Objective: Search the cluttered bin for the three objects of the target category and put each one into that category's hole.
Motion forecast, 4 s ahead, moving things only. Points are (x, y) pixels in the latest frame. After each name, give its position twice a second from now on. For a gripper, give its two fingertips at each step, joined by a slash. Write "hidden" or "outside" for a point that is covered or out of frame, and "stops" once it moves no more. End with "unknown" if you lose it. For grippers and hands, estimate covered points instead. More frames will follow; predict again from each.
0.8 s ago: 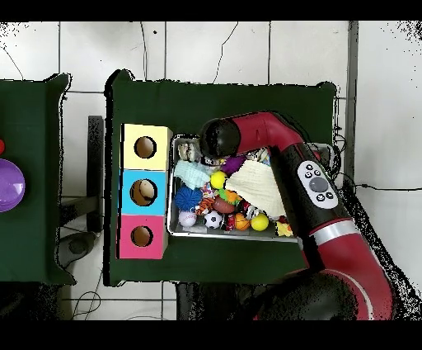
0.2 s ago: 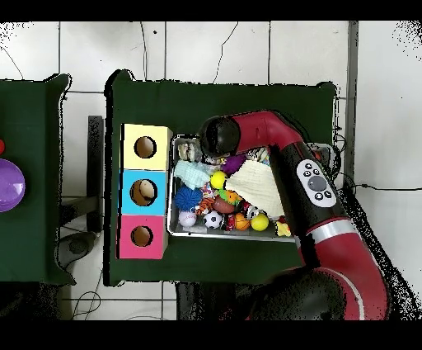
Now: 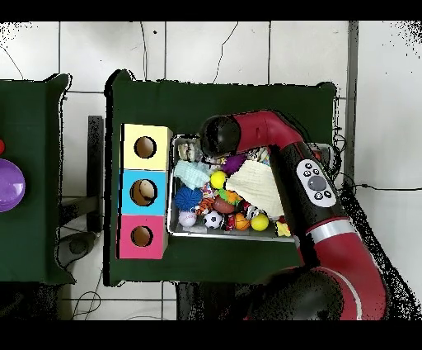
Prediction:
gripper: (210, 158)/(211, 146) (211, 156)/(211, 156) (210, 158)/(210, 158) (204, 167)/(204, 167) (193, 170)/(193, 170) (190, 161)/(190, 161) (190, 155)/(190, 155) (195, 142)/(195, 142) (208, 133)/(208, 133)

